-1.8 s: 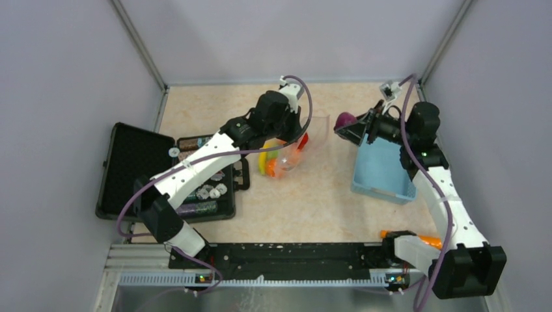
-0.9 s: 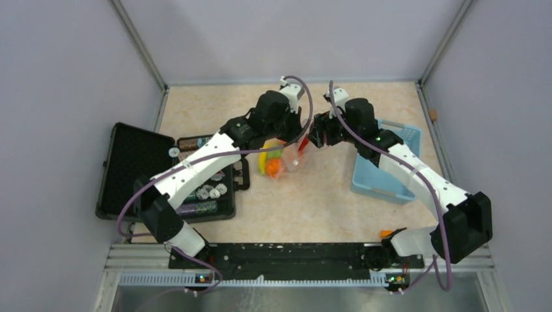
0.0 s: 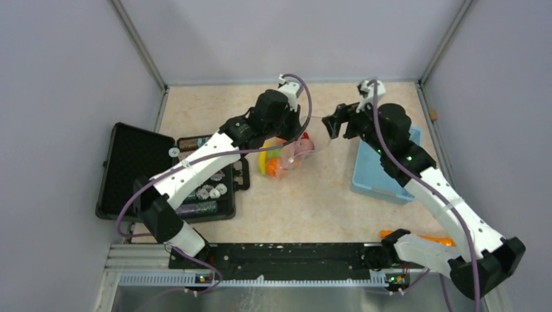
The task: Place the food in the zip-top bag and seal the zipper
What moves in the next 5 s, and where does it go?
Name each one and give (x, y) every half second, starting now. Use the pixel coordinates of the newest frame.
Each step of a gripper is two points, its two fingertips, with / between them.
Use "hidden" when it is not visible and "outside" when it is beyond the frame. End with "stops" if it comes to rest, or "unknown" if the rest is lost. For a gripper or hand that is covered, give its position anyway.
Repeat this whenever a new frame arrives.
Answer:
clear zip-top bag: (293, 147) (293, 147) (293, 147) (299, 139) (314, 128) (318, 124) (315, 123) (312, 126) (308, 131) (300, 141) (303, 137)
purple onion: (304, 148) (303, 148) (301, 148) (303, 150) (315, 142) (317, 141) (315, 144) (312, 148) (306, 152) (296, 159) (298, 160)
orange fruit: (273, 167) (273, 167) (273, 166) (286, 164) (321, 153) (327, 151) (321, 151) (314, 156) (304, 165) (287, 176) (281, 162)
yellow banana: (263, 159) (263, 159) (264, 159) (279, 156) (322, 143) hidden hidden hidden hidden hidden hidden
red pepper: (304, 140) (303, 139) (303, 139) (307, 133) (315, 116) (316, 113) (313, 114) (311, 120) (310, 130) (308, 145) (313, 146)
green vegetable: (273, 153) (273, 153) (272, 153) (285, 152) (327, 139) (333, 134) hidden hidden hidden (301, 177) (302, 168)
peach-coloured fruit: (284, 145) (283, 145) (282, 144) (292, 142) (316, 129) (317, 126) (312, 129) (310, 135) (309, 143) (307, 156) (297, 146)
robot's left gripper: (301, 129)/(301, 129) (301, 128)/(301, 128) (302, 130)/(302, 130) (282, 116)/(305, 129) (277, 144)/(295, 164) (287, 139)/(304, 156) (295, 142)/(310, 158) (299, 141)/(315, 154) (306, 142)/(306, 142) (289, 131)/(289, 131) (284, 142)/(284, 142)
robot's right gripper: (323, 118)/(344, 112) (319, 132)/(333, 129) (319, 128)/(320, 128) (321, 103)/(322, 103) (316, 90)/(317, 90) (317, 86)/(317, 86) (315, 87)/(316, 87) (314, 87)/(315, 87) (315, 90)/(316, 90) (319, 103)/(319, 103) (323, 115)/(328, 115)

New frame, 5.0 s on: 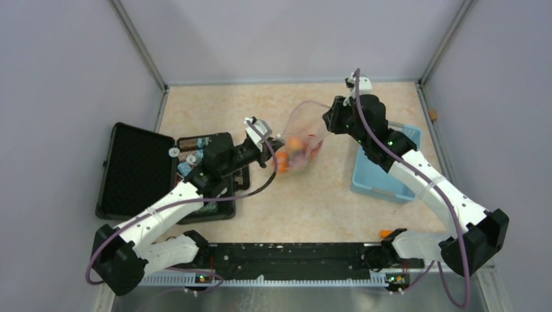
clear zip-top bag: (304, 137) (303, 140) (303, 140) (302, 140) (301, 144) (299, 148) (298, 151) (298, 151) (298, 152) (297, 154) (292, 157)
purple onion: (298, 160) (298, 159) (298, 161) (298, 161) (298, 162) (298, 163) (298, 164) (298, 164) (298, 165) (297, 166) (293, 171)
orange fruit: (281, 161) (279, 159) (279, 162) (279, 162) (279, 163) (279, 165) (279, 166) (279, 166) (279, 166) (278, 169) (270, 170)
red pepper: (314, 146) (315, 151) (311, 149) (310, 151) (312, 152) (314, 153) (315, 154) (315, 154) (316, 154) (316, 158) (311, 165)
green vegetable: (302, 167) (298, 168) (298, 169) (298, 169) hidden hidden hidden hidden hidden hidden (289, 179)
peach-coloured fruit: (296, 145) (297, 146) (294, 146) (294, 146) (294, 148) (293, 150) (294, 151) (297, 150) (299, 149) (300, 153) (295, 158)
robot's left gripper: (285, 142)/(285, 142) (287, 141)/(287, 141) (286, 140)/(286, 140) (285, 140)/(285, 140) (287, 146)/(287, 146) (288, 147)/(288, 147) (287, 147)/(287, 147) (289, 148)/(289, 148) (288, 145)/(288, 146) (283, 134)/(295, 149) (290, 130)/(300, 142)
robot's right gripper: (324, 115)/(329, 115) (327, 120)/(344, 116) (319, 127)/(339, 105) (316, 145)/(321, 112) (304, 144)/(300, 113) (297, 146)/(293, 132) (295, 148)/(293, 120) (294, 143)/(290, 121) (292, 137)/(292, 137) (293, 134)/(293, 133) (293, 133)/(293, 132)

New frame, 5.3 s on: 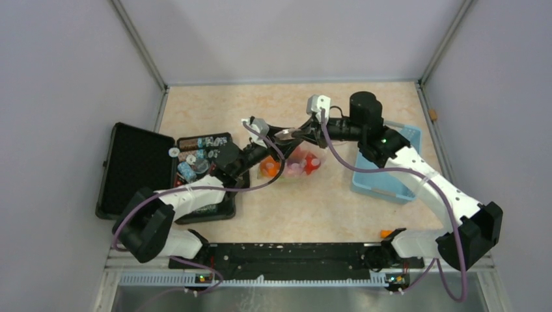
clear zip-top bag: (292, 157) (293, 157) (288, 160) (288, 163) stops
purple onion: (293, 170) (294, 171) (286, 176) (283, 178) (282, 179) (282, 179) (282, 179) (282, 182) stops
orange fruit: (270, 168) (271, 170) (261, 173) (260, 175) (260, 176) (260, 176) (260, 176) (260, 178) stops
red pepper: (311, 163) (312, 165) (303, 175) (301, 178) stops
green vegetable: (286, 178) (287, 179) (278, 186) (276, 189) (276, 190) (276, 190) (276, 190) (276, 191) stops
peach-coloured fruit: (294, 157) (293, 157) (285, 164) (283, 166) (283, 167) (283, 167) (283, 167) (285, 170) stops
robot's left gripper: (296, 130)/(303, 138) (301, 136)/(301, 136) (299, 145)/(299, 145) (298, 150)/(298, 150) (298, 153)/(298, 153) (298, 153)/(298, 153) (298, 153)/(298, 153) (298, 152)/(299, 153) (297, 145)/(299, 148) (295, 147)/(295, 147) (294, 143)/(294, 143)
robot's right gripper: (291, 135)/(291, 134) (292, 131)/(293, 131) (294, 136)/(299, 120) (293, 137)/(294, 129) (291, 138)/(293, 129) (292, 140)/(292, 137) (292, 139)/(293, 134) (293, 136)/(293, 135) (295, 140)/(295, 139) stops

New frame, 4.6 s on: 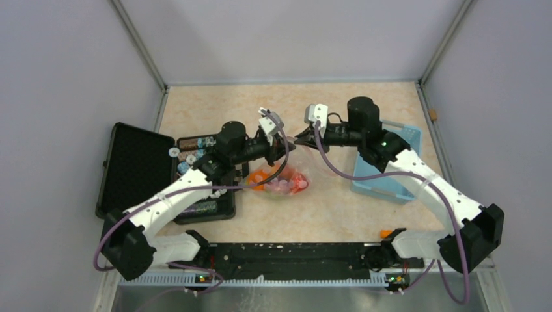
orange fruit: (258, 180) (260, 183) (260, 183) (260, 184) (261, 186) (261, 187) (263, 188) (263, 189) (264, 189) stops
robot's left gripper: (295, 146)/(295, 146) (294, 143)/(294, 143) (292, 143)/(292, 143) (291, 144)/(292, 144) (299, 146)/(299, 147) (295, 140)/(299, 147) (298, 143)/(300, 145) (297, 143)/(297, 143) (293, 139)/(293, 139) (287, 136)/(291, 141) (297, 145)/(300, 151)

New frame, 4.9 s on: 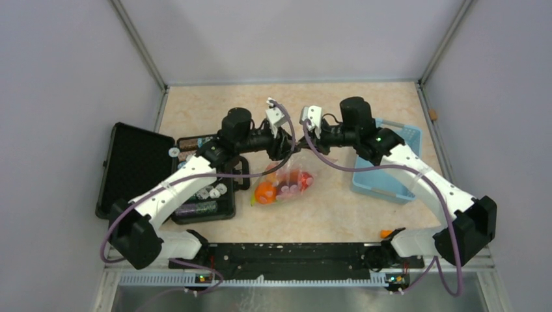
clear zip-top bag: (286, 173) (286, 173) (284, 174) (282, 173) (282, 171) (283, 172) (284, 171) (284, 169) (283, 163) (281, 155) (280, 153)
purple onion: (289, 190) (289, 189) (287, 188) (285, 186) (285, 184) (288, 185) (288, 185) (288, 184) (284, 178) (279, 172) (277, 170)
orange fruit: (266, 193) (266, 194) (266, 195) (264, 191) (264, 188) (266, 190) (267, 190) (266, 189) (263, 182) (259, 173) (257, 172)
yellow banana: (260, 199) (261, 200) (261, 201) (260, 198) (260, 195) (262, 197) (262, 197) (262, 196) (260, 188) (256, 179) (255, 177)
red pepper: (304, 179) (304, 178) (302, 176) (301, 174) (302, 173) (303, 173) (304, 174) (304, 173) (301, 168) (297, 161) (295, 160)
green vegetable: (282, 199) (282, 199) (281, 199) (280, 197) (279, 196) (281, 198) (281, 199) (281, 198) (279, 190) (275, 181) (274, 180)
peach-coloured fruit: (291, 177) (290, 177) (288, 174) (287, 172) (287, 170) (288, 171) (289, 171) (289, 170) (285, 164) (278, 155) (276, 153)
robot's left gripper: (296, 142)/(301, 149) (298, 147)/(298, 147) (290, 142)/(290, 142) (289, 140)/(289, 140) (294, 139)/(294, 139) (289, 138)/(289, 138) (290, 137)/(290, 137) (288, 136)/(288, 136) (279, 129)/(279, 129) (271, 125)/(271, 125) (264, 123)/(264, 123)
robot's right gripper: (298, 144)/(298, 143) (298, 144)/(298, 143) (298, 144)/(298, 143) (297, 143)/(298, 143) (302, 146)/(302, 145) (300, 137)/(300, 136) (304, 134)/(305, 133) (309, 133)/(309, 132) (314, 129)/(314, 128) (318, 129)/(318, 128) (322, 126)/(323, 125)

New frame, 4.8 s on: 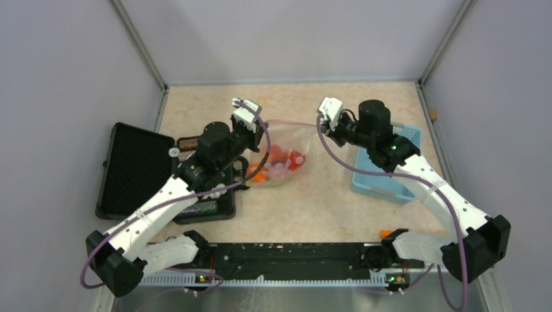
orange fruit: (258, 172) (256, 172) (255, 172) (261, 175) (261, 175) (260, 176) (261, 177) (262, 180) stops
red pepper: (296, 160) (294, 159) (293, 157) (290, 148) (293, 151) (295, 155) (296, 156) (294, 158) stops
robot's left gripper: (266, 123)/(266, 123) (262, 122)/(262, 122) (262, 122)/(262, 122) (262, 121)/(262, 121) (273, 126)/(273, 126) (277, 126)/(277, 126) (280, 129)/(280, 129) (287, 138)/(287, 138) (284, 134)/(284, 134) (289, 140)/(289, 140) (291, 140)/(291, 140)
robot's right gripper: (321, 127)/(321, 126) (324, 126)/(325, 125) (326, 124)/(327, 123) (329, 125)/(344, 110) (309, 109)/(327, 99) (309, 96)/(327, 97) (304, 119)/(317, 127) (294, 131)/(305, 138) (291, 134)/(306, 137) (287, 135)/(299, 143) (287, 133)/(301, 141)

